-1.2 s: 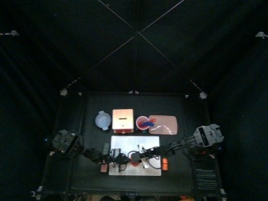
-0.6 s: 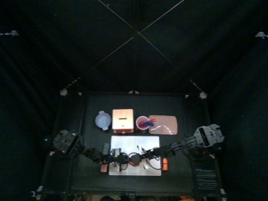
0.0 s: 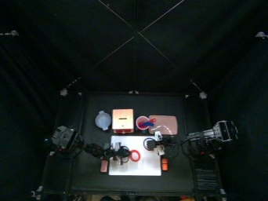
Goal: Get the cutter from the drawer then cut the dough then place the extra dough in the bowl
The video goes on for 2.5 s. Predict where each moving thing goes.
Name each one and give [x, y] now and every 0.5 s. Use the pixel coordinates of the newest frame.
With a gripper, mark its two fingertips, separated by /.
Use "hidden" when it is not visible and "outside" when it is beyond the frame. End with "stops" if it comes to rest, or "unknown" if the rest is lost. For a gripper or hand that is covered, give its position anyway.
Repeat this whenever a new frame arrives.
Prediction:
red dough ring: [134, 156] [134, 154] [134, 154] [124, 143] [114, 132] [103, 122]
left gripper: [131, 153]/[130, 155] [132, 150]/[132, 152] [134, 149]/[134, 151] [124, 139]/[123, 141] [114, 129]/[113, 131] [103, 120]/[103, 122]

